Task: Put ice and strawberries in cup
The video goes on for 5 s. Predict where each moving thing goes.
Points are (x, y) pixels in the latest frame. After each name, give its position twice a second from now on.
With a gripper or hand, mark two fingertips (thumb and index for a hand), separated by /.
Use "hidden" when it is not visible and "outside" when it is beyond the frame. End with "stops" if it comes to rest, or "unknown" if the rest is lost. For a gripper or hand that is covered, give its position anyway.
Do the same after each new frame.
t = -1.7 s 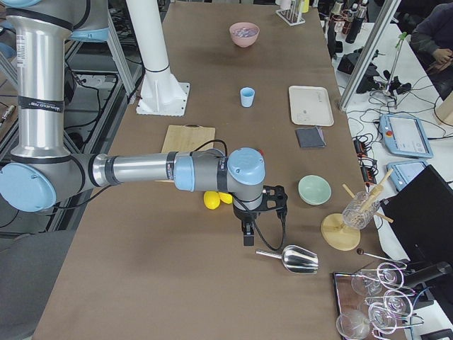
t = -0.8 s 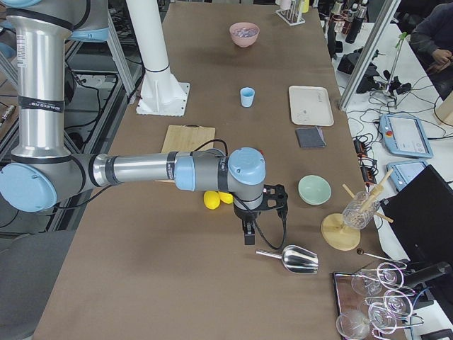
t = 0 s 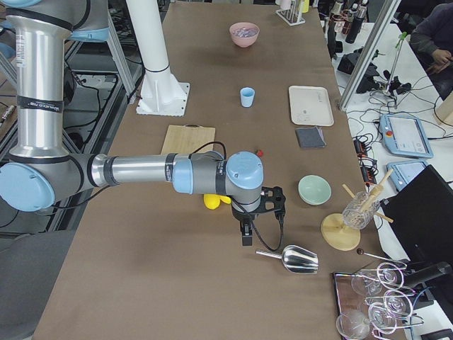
robot's left gripper: outside outside outside outside outside (257, 2)/(253, 7) (256, 15)/(252, 21) (250, 25)/(245, 31) (245, 32)/(239, 37) (247, 30)/(239, 35) (248, 28)/(240, 33)

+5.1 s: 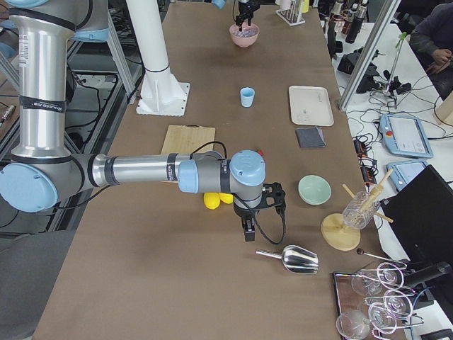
clear ice cube: (243, 33) (243, 33) (243, 33) (243, 33) (243, 33) (243, 33) (243, 34) (243, 34) (243, 32) (251, 31) (260, 30)
robot's left gripper: (248, 28)/(240, 33) (249, 29)/(240, 34) (249, 30)/(241, 35) (248, 30)/(240, 35) (247, 31)/(239, 36) (246, 33)/(239, 37) (245, 35)/(240, 37) (244, 36)/(242, 37) (244, 35)/(242, 36) (248, 28)/(246, 29) (260, 28)/(259, 29)

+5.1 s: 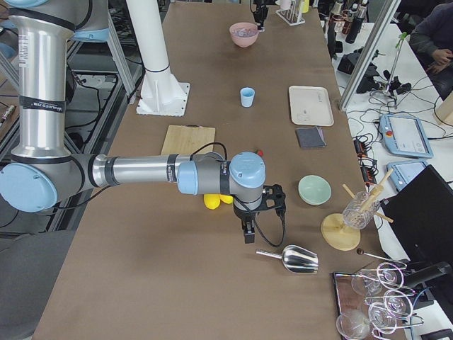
clear ice cube: (261, 30) (253, 52) (248, 69) (248, 76) (249, 82) (249, 86) hidden hidden hidden hidden hidden
bystander's hand: (450, 54)/(449, 60) (450, 54)/(449, 60) (449, 52)/(449, 59) (446, 47)/(447, 53) (443, 42)/(445, 48) (439, 37)/(442, 43) (435, 32)/(437, 38) (435, 30)/(437, 35) (435, 31)/(437, 35) (435, 32)/(437, 37) (434, 33)/(436, 39)
robot's left gripper: (260, 31)/(258, 32) (246, 57)/(245, 58) (247, 71)/(245, 72) (249, 80)/(247, 81) (249, 85)/(247, 86) (248, 85)/(246, 87) (252, 77)/(247, 83) (261, 47)/(256, 53) (262, 21)/(255, 26) (254, 19)/(246, 24) (252, 22)/(244, 27)
robot's right gripper: (245, 213)/(248, 238) (246, 210)/(250, 236) (247, 203)/(250, 228) (246, 204)/(250, 230) (248, 203)/(252, 229) (249, 203)/(253, 229) (252, 201)/(256, 227) (255, 199)/(259, 225) (262, 201)/(267, 226) stops

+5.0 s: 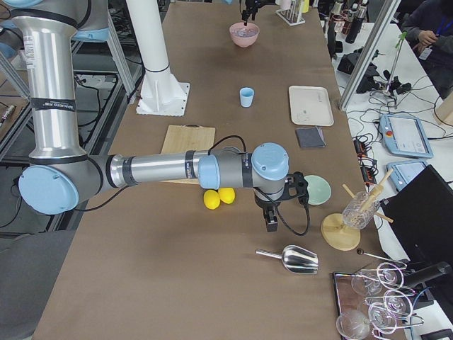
clear ice cube: (241, 32) (241, 32) (241, 32) (241, 32) (241, 32) (241, 32) (241, 31) (241, 31) (251, 18) (249, 35) (247, 52)
robot's left gripper: (252, 22)/(244, 27) (248, 25)/(241, 30) (246, 29)/(239, 33) (245, 31)/(239, 35) (244, 33)/(239, 36) (242, 35)/(239, 36) (242, 35)/(239, 36) (241, 33)/(239, 34) (252, 18)/(249, 19) (252, 30)/(250, 31) (245, 64)/(242, 65)

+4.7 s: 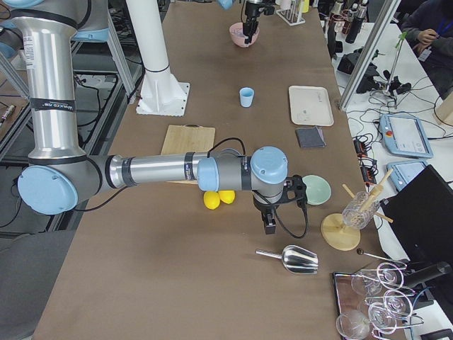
clear ice cube: (248, 42) (246, 57) (244, 71) (242, 85) hidden hidden hidden hidden hidden hidden hidden
robot's left gripper: (248, 44)/(246, 45) (246, 71)/(243, 73) (245, 84)/(242, 85) (243, 86)/(241, 87) (247, 87)/(245, 88) (248, 85)/(245, 89) (257, 57)/(251, 63) (266, 21)/(258, 27) (262, 11)/(254, 16) (261, 15)/(252, 20) (255, 24)/(247, 29)

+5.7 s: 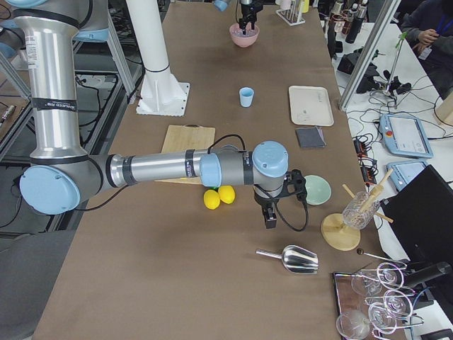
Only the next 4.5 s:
clear ice cube: (250, 34) (250, 34) (250, 34) (250, 35) (251, 35) (250, 33) (249, 31) (249, 26) (252, 25) (258, 35)
robot's left gripper: (252, 31)/(244, 36) (251, 33)/(244, 38) (253, 34)/(245, 39) (253, 35)/(246, 40) (251, 38)/(247, 40) (250, 38)/(248, 40) (249, 36)/(247, 37) (248, 27)/(246, 28) (254, 21)/(252, 22) (254, 46)/(252, 46)

